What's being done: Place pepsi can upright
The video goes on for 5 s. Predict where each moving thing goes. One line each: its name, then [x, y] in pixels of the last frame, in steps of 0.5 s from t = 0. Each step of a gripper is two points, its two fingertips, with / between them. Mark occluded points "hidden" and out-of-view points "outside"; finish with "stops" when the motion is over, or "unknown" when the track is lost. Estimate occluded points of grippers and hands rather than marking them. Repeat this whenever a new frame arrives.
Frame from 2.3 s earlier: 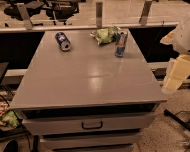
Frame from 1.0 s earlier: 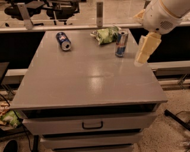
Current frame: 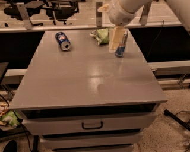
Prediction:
robot gripper with yellow fingers: [98, 10]/[112, 52] [85, 8]/[103, 49] [72, 9]/[95, 49] [67, 12]/[94, 49] [65, 13]/[94, 47] [64, 13]/[94, 43] [62, 15]/[93, 41] [57, 20]/[90, 41] [52, 25]/[86, 42] [49, 30]/[84, 42] [47, 34]/[81, 42]

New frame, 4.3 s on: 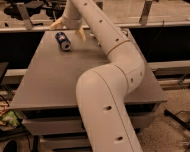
blue Pepsi can: [63, 41] [63, 41] [63, 41] [63, 41] [63, 41] [64, 41] [64, 41] [62, 36] [57, 30] [56, 26] [55, 22]
robot gripper with yellow fingers: [49, 29]/[84, 42] [48, 32]/[82, 42] [47, 35]/[81, 42] [46, 37]/[80, 42] [46, 39]/[79, 42] [52, 41]/[75, 42] [57, 42]/[72, 41] [54, 38]/[69, 39] [47, 30]/[63, 35] [46, 24]/[61, 32] [45, 18]/[59, 29]

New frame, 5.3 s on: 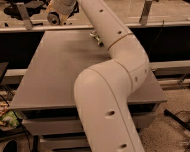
blue Pepsi can: [56, 18] [59, 12] [61, 18] [61, 24] [61, 23] [61, 19] [60, 17] [57, 18] [55, 21] [51, 28] [48, 34]
robot gripper with yellow fingers: [47, 12]/[61, 25] [51, 5]/[63, 20] [55, 10]/[65, 27] [55, 16]/[64, 33] [56, 14]/[63, 31] [56, 9]/[61, 28] [55, 7]/[59, 26] [53, 7]/[54, 27] [50, 9]/[51, 29] [48, 16]/[46, 35] [45, 22]/[43, 40]

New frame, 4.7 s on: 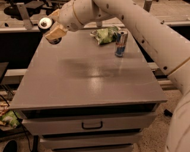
blue Pepsi can: [50, 30] [47, 36] [46, 38] [48, 37] [51, 38] [56, 42] [58, 46] [60, 50] [62, 55] [63, 58] [64, 60]
robot gripper with yellow fingers: [47, 18]/[45, 37] [44, 23]/[42, 42] [44, 25]/[41, 44] [45, 25]/[41, 43] [50, 26]/[43, 42] [53, 32]/[47, 45] [56, 36]/[49, 48] [57, 39]/[51, 51] [59, 43]/[53, 55] [60, 47]/[54, 58] [61, 48]/[55, 59]

